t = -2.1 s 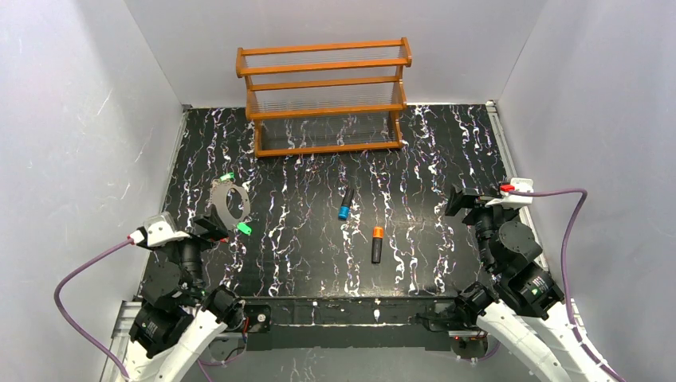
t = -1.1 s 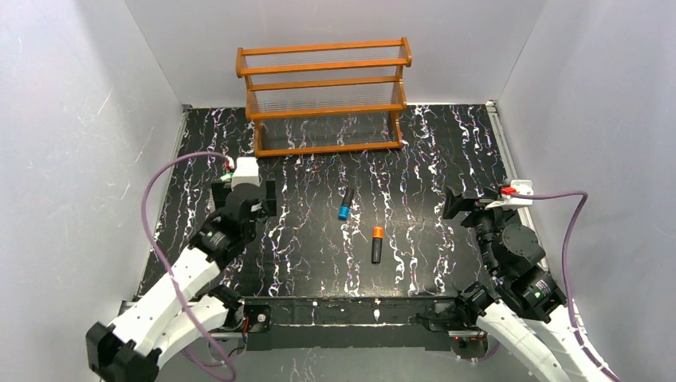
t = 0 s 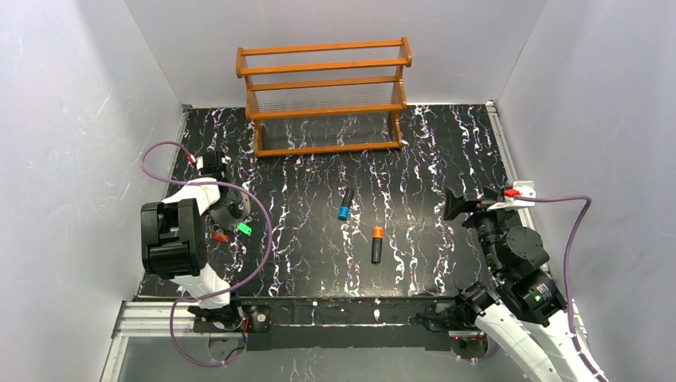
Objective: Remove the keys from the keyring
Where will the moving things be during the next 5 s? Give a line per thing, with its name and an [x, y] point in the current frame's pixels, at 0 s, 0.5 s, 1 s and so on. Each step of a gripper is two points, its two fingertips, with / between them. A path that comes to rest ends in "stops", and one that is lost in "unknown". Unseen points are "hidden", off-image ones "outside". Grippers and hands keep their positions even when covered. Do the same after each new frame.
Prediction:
large flat metal keyring: [229, 205] [230, 205] [234, 206] [265, 205] [297, 209] [298, 209] [298, 210] [298, 210] [304, 213] [315, 217] [323, 217]
key with green tag: hidden hidden [229, 175] hidden hidden hidden [299, 173] [299, 173] [301, 178] [308, 185] [314, 187]
key with green tag: [244, 228] [244, 229] [246, 231] [266, 236] [288, 240] [290, 240] [293, 241] [295, 242] [297, 246] [301, 252] [303, 252]
key with red tag: [221, 237] [221, 237] [222, 236] [238, 227] [265, 224] [265, 224] [265, 224] [266, 224] [271, 225] [284, 229] [292, 231]
robot's left gripper: [210, 212]/[230, 201] [213, 209]/[231, 199] [216, 210]/[229, 202] [250, 207]/[262, 203] [282, 206]/[298, 206] [281, 207]/[302, 207] [279, 211]/[298, 208] [280, 211]/[296, 209] [285, 216]/[298, 215] [302, 220]/[313, 216] [309, 221]/[318, 217]
robot's right gripper: [448, 187]/[484, 187] [449, 187]/[484, 187] [450, 186]/[485, 187] [449, 186]/[484, 185] [444, 188]/[478, 186] [442, 188]/[476, 186] [441, 188]/[476, 186] [441, 188]/[476, 186] [427, 192]/[459, 186] [374, 207]/[395, 206] [340, 218]/[358, 221]

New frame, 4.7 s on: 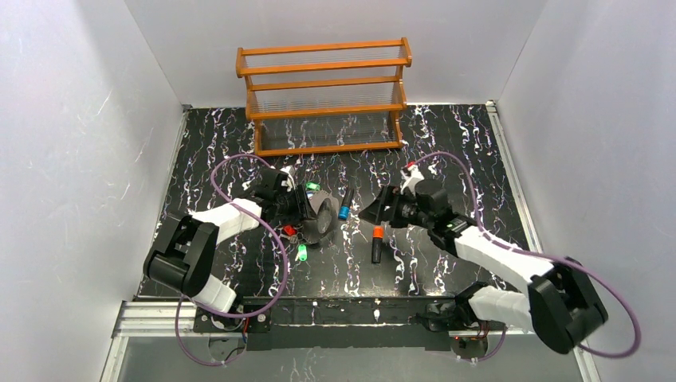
large flat metal keyring: [320, 217] [325, 216] [325, 214] [327, 206] [340, 194] [344, 205] [345, 212] [344, 215] [341, 218] [338, 220] [336, 223]
key with green tag: [313, 187] [315, 188] [312, 188] [310, 185] [315, 174] [316, 189] [313, 202] [310, 207] hidden hidden [299, 232]
key with green tag: [302, 252] [303, 252] [311, 252] [326, 247] [349, 235] [361, 238] [365, 243] [367, 245] [366, 245] stops
key with red tag: [288, 230] [294, 231] [298, 234] [313, 233] [341, 228] [345, 236] [348, 242] [349, 243] [350, 245] [347, 251] [346, 249]
robot's left gripper: [307, 220]/[317, 216] [309, 222]/[318, 218] [306, 220]/[316, 216] [283, 174]/[307, 174] [277, 157]/[303, 170] [301, 162]/[318, 185] [286, 165]/[309, 190] [289, 173]/[311, 193] [295, 175]/[317, 199] [321, 201]/[327, 214] [327, 214]/[327, 216]
robot's right gripper: [359, 213]/[377, 216] [330, 218]/[347, 222] [328, 217]/[328, 217] [337, 206]/[337, 206] [351, 195]/[351, 195] [356, 205]/[356, 205] [358, 212]/[358, 212] [357, 214]/[357, 214] [355, 216]/[355, 216] [351, 218]/[351, 218] [348, 221]/[348, 221]

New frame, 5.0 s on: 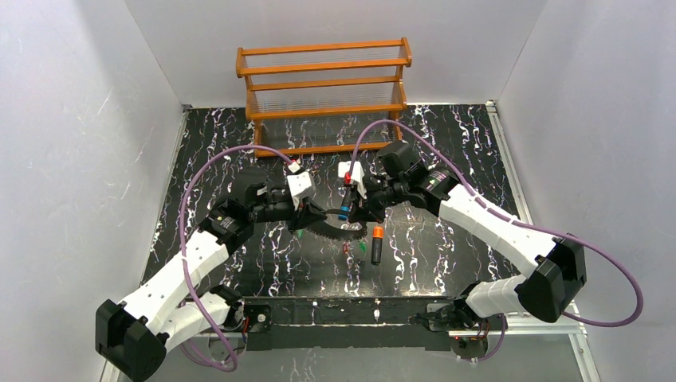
large flat metal keyring: [336, 224] [334, 224] [331, 219] [328, 205] [332, 193] [338, 195] [337, 194] [337, 193] [333, 191] [326, 200] [320, 204]
key with green tag: [361, 246] [357, 248] [348, 238] [346, 218] [363, 200] [368, 206] [366, 207] [367, 207] [364, 202] [365, 203] [361, 199]
key with red tag: [345, 249] [343, 250] [336, 243] [337, 229] [355, 210] [362, 215] [356, 220] [358, 221] [354, 218] [345, 222] [341, 222]
robot's left gripper: [327, 215]/[327, 216] [327, 215]/[328, 220] [327, 217]/[327, 217] [322, 201]/[322, 201] [325, 187]/[325, 187] [329, 189]/[329, 189] [327, 188]/[327, 188] [326, 188]/[326, 188] [322, 186]/[322, 186] [311, 195]/[311, 195] [307, 196]/[308, 197]
robot's right gripper: [348, 221]/[348, 221] [344, 219]/[344, 219] [342, 218]/[342, 213] [353, 211]/[370, 183] [365, 212]/[388, 192] [360, 206]/[378, 188] [363, 207]/[376, 192] [359, 212]/[369, 197] [361, 205]/[362, 202] stops

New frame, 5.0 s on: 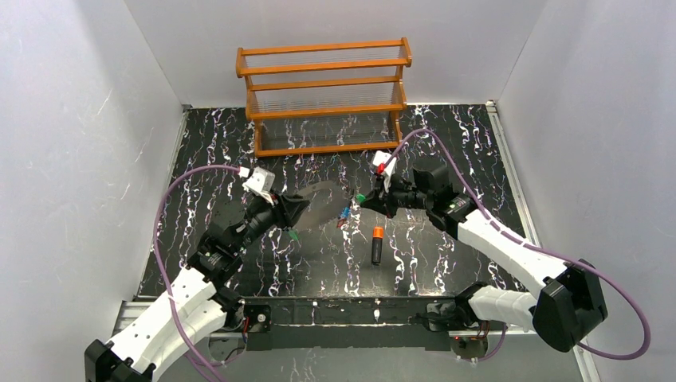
large flat metal keyring: [320, 205] [338, 222] [330, 230] [321, 234] [324, 230] [326, 230] [325, 228] [326, 225] [327, 222] [326, 224] [323, 230]
key with green tag: [294, 235] [357, 234] [356, 242] [345, 250] [346, 249] [348, 248] [346, 250] [345, 250] [344, 249] [342, 250] [339, 254]
key with green tag: [360, 198] [349, 202] hidden hidden hidden hidden [337, 204] [338, 203] [341, 202] [341, 205] [343, 208]
key with blue tag: hidden [367, 229] [342, 236] [322, 241] [324, 238] [326, 236] [327, 236] [327, 236] [328, 241] [327, 239] [325, 236]
robot's left gripper: [304, 197]/[308, 199] [294, 177]/[312, 187] [318, 182]/[330, 199] [322, 195]/[330, 211] [331, 209]/[335, 224] [335, 210]/[336, 212] [333, 204]/[334, 206] [332, 201]/[332, 202] [331, 200]/[332, 201] [331, 204]/[332, 205] [330, 208]/[331, 209]
robot's right gripper: [361, 203]/[361, 203] [350, 204]/[350, 204] [338, 209]/[338, 209] [336, 212]/[336, 212] [338, 208]/[338, 207] [340, 206]/[340, 206] [339, 208]/[339, 208] [338, 210]/[338, 209] [346, 206]/[346, 205] [346, 208]/[346, 207] [349, 211]/[349, 210]

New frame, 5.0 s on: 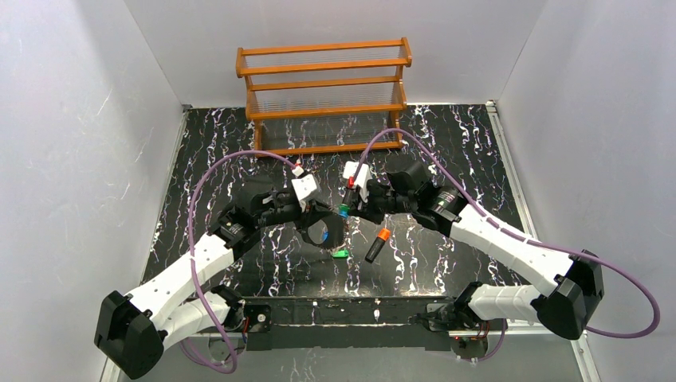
large flat metal keyring: [323, 230] [324, 234] [327, 235] [330, 235] [335, 230] [342, 229] [347, 229] [346, 231] stops
key with green tag: [339, 254] [338, 259] [338, 260] [336, 268] [332, 255] [333, 253] [333, 253] [333, 253] [333, 253] [333, 253] [330, 246]
key with red tag: hidden hidden hidden hidden [358, 229] [339, 237] hidden hidden hidden hidden [342, 241]
key with blue tag: [325, 235] [324, 243] [324, 249] [324, 250] [321, 248] stops
robot's left gripper: [331, 208]/[331, 209] [333, 213]/[333, 213] [334, 212]/[334, 212] [331, 210]/[331, 210] [324, 202]/[331, 215] [331, 203]/[338, 215] [336, 199]/[342, 212] [343, 205]/[345, 212] [345, 213]/[345, 213] stops

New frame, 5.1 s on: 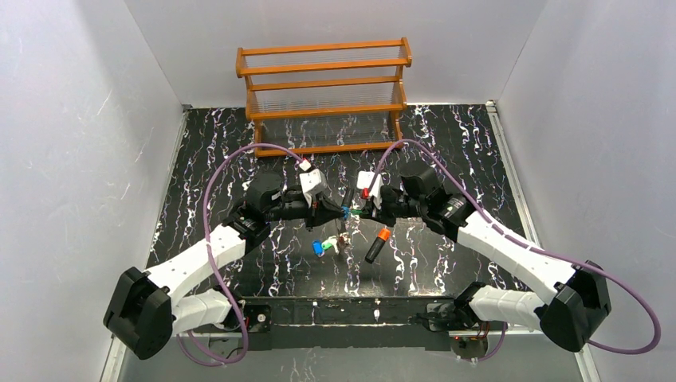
large flat metal keyring: [341, 228] [344, 226] [345, 227] [346, 233] [345, 234] [342, 234] [350, 227] [357, 224] [355, 221] [350, 222] [346, 224]
key with green tag: [355, 212] [352, 213] [349, 218] [347, 224] [346, 227] [346, 230] [352, 222] [357, 224] [356, 227] stops
key with red tag: [342, 241] [344, 243] [346, 242] [345, 247] [345, 248] hidden hidden hidden [371, 223] hidden hidden
robot's right gripper: [360, 214]/[361, 213] [355, 216]/[356, 215] [361, 220]/[366, 205] [352, 223]/[353, 214] [346, 225]/[345, 217] [345, 222]/[345, 222] [351, 209]/[351, 209] [356, 214]/[356, 214] [352, 218]/[352, 218] stops

